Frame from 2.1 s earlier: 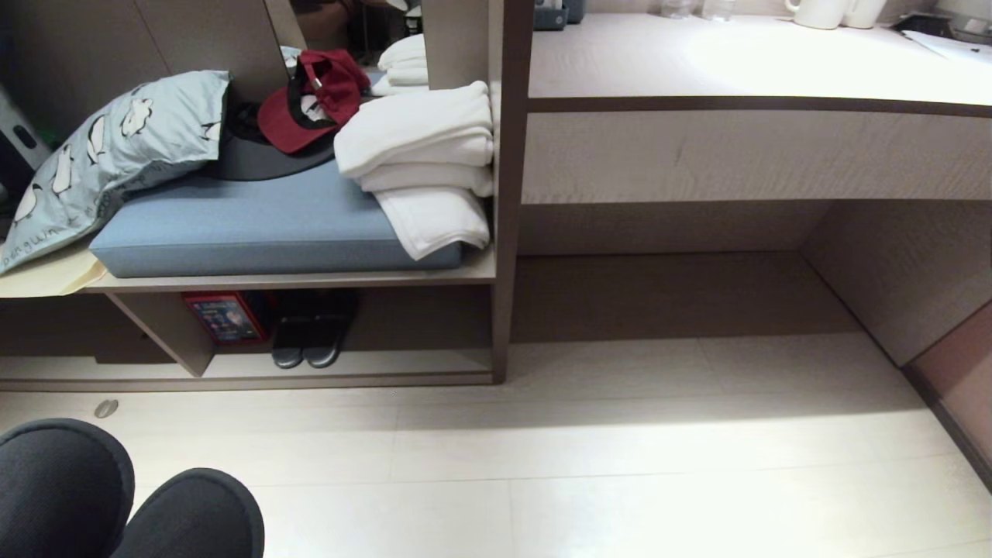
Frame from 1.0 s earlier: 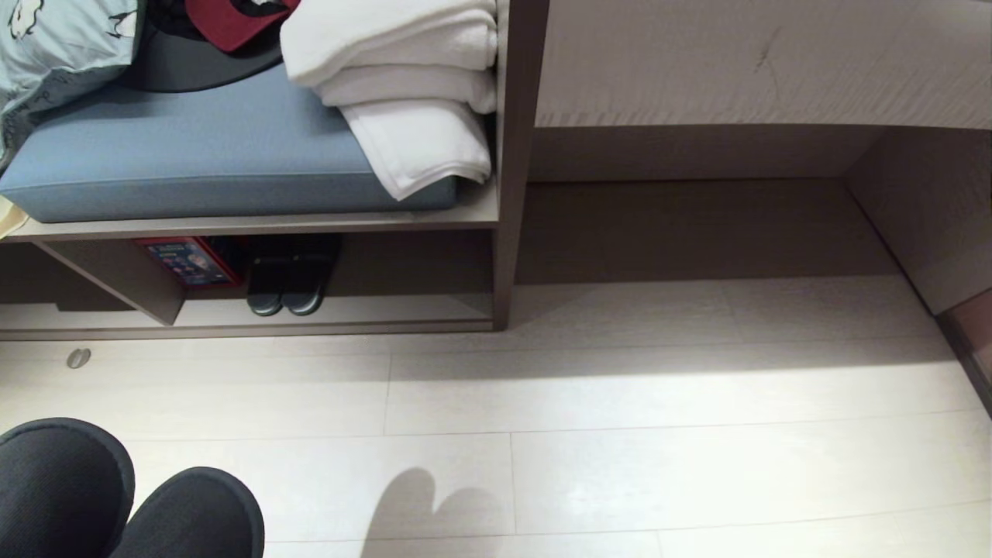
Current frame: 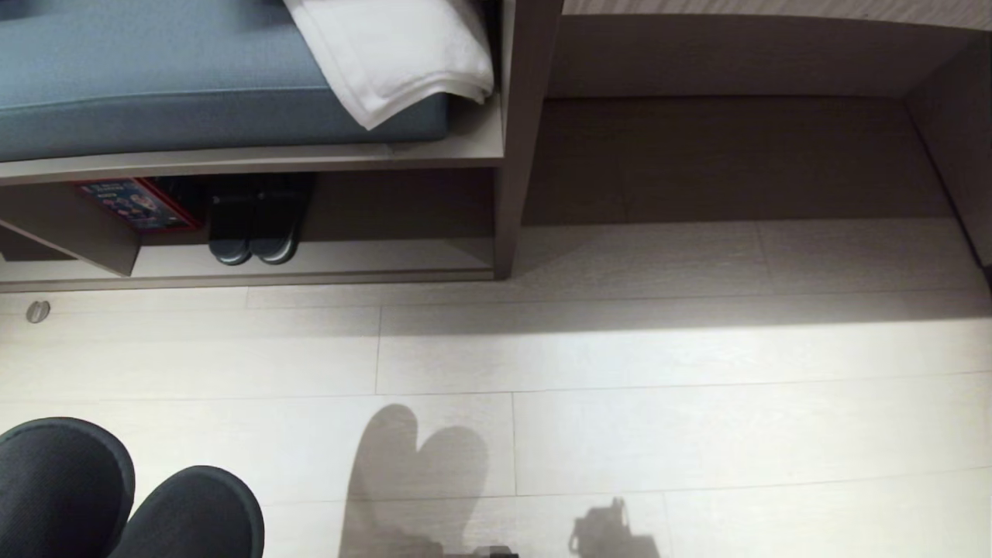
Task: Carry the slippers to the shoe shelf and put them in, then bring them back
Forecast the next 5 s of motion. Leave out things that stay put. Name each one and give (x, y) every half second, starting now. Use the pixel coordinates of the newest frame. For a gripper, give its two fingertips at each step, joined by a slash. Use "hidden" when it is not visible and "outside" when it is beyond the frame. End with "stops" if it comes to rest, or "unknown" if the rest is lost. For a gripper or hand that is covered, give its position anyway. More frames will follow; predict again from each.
dark grey slipper: (59, 494) (59, 494) (59, 494) (59, 494) (59, 494) (59, 494) (59, 494) (3, 440) (11, 411) (58, 373) (85, 268)
dark grey slipper: (192, 521) (192, 521) (192, 520) (192, 519) (191, 519) (189, 518) (189, 518) (81, 487) (83, 460) (167, 416) (205, 287)
robot's left gripper: outside outside outside outside outside outside outside outside outside (83, 382)/(87, 383) (129, 237)/(134, 237)

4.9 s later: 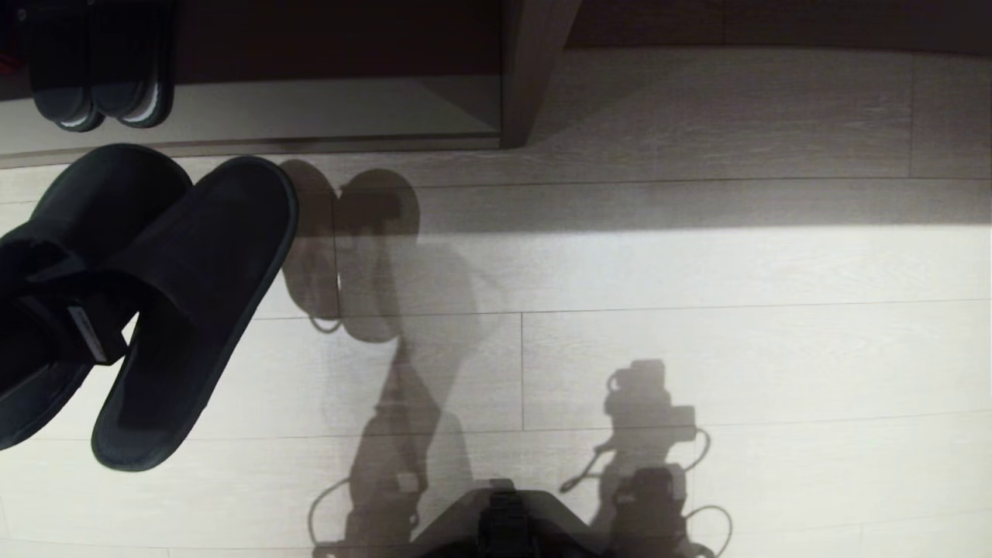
dark grey slipper: (81, 282) (99, 230) (128, 211) (154, 178) (172, 138) (191, 114) (206, 96) (213, 85) (211, 83) (205, 83) (213, 90)
dark grey slipper: (200, 307) (218, 232) (238, 200) (250, 154) (255, 113) (267, 94) (280, 83) (287, 77) (292, 77) (310, 85) (322, 87)
robot's left gripper: (121, 256)/(125, 256) (139, 195)/(143, 195) (165, 179)/(168, 178) (187, 146)/(190, 145) (196, 101)/(199, 100) (204, 73)/(207, 72) (225, 52)/(227, 51) (225, 26)/(228, 26) (213, 34)/(247, 27) (191, 29)/(250, 14) (203, 55)/(271, 44)

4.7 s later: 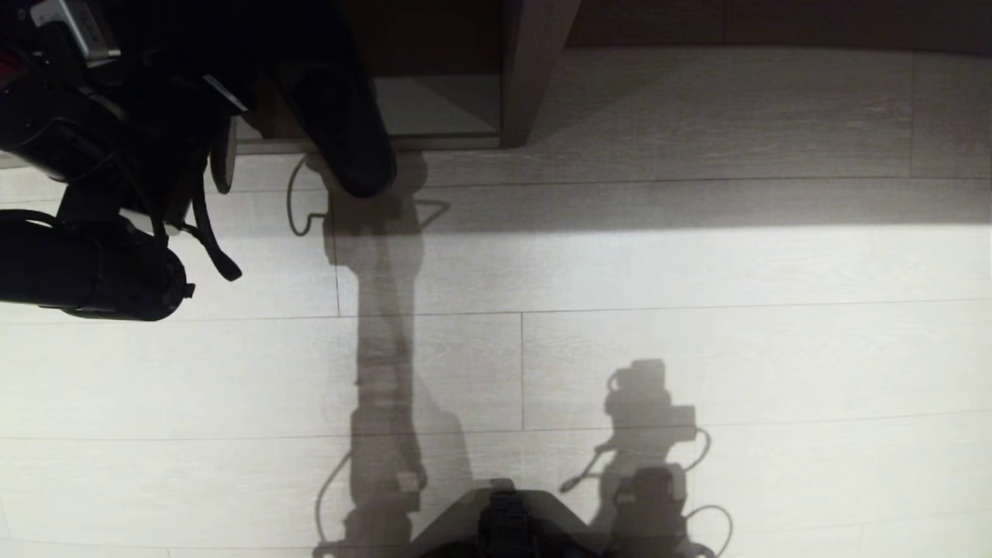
dark grey slipper: (203, 84) (219, 93) (239, 100) (245, 104) (230, 102) (222, 107) stops
robot's left gripper: (188, 30)/(252, 15) (210, 62)/(279, 54) (230, 87)/(297, 84) (252, 113)/(313, 112) (181, 58)/(246, 46) (146, 44)/(211, 25) (183, 94)/(248, 84) (181, 91)/(225, 91) (145, 95)/(148, 96) (105, 137)/(109, 137) (107, 224)/(111, 225)

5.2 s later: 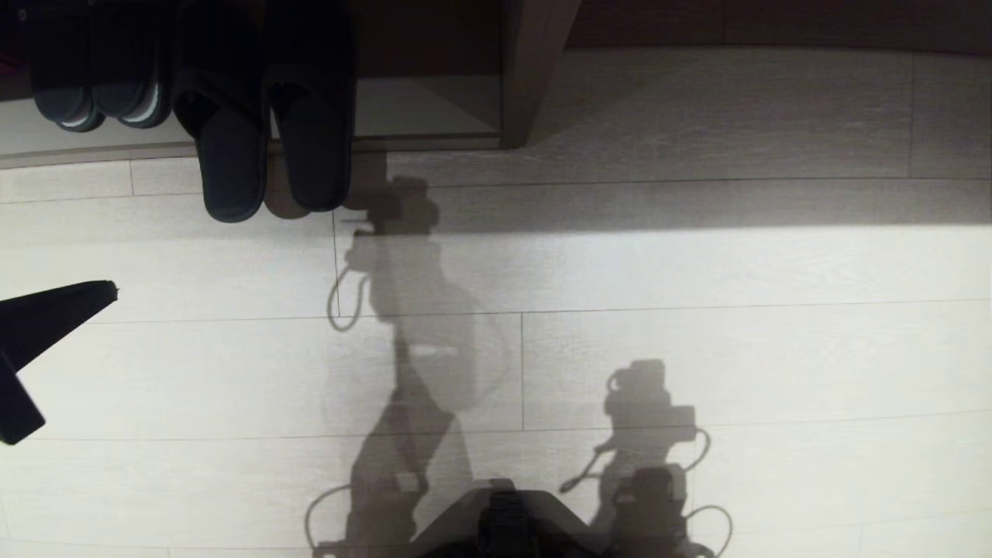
robot's left gripper: (94, 274)/(98, 275) outside outside outside outside outside outside outside outside outside outside

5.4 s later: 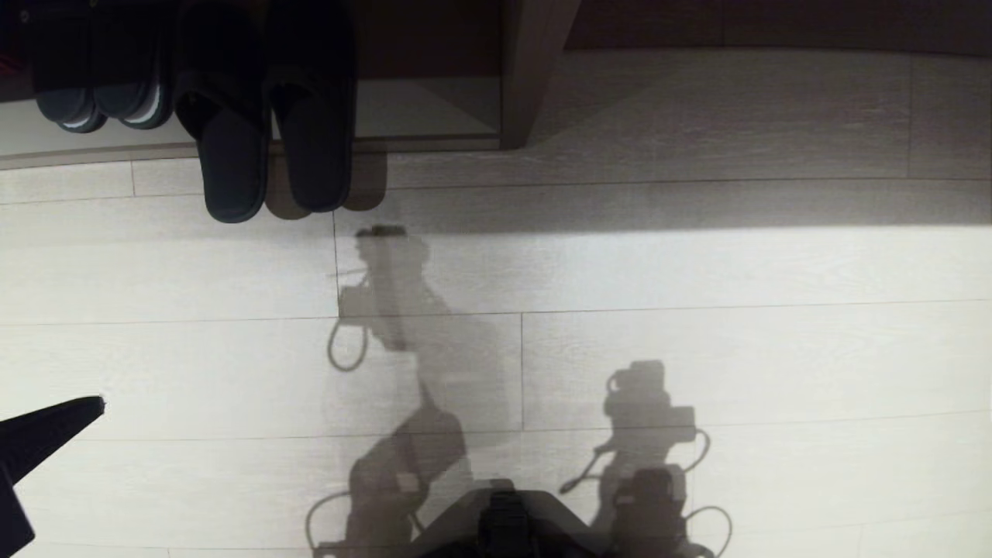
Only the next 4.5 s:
robot's left gripper: (82, 387)/(86, 388) (135, 301)/(138, 302) (174, 283)/(178, 283) (189, 281)/(193, 281) (189, 278)/(232, 284) (187, 265)/(252, 273) (217, 250)/(285, 256) (243, 226)/(309, 230) (257, 189)/(320, 191) (258, 167)/(321, 170)

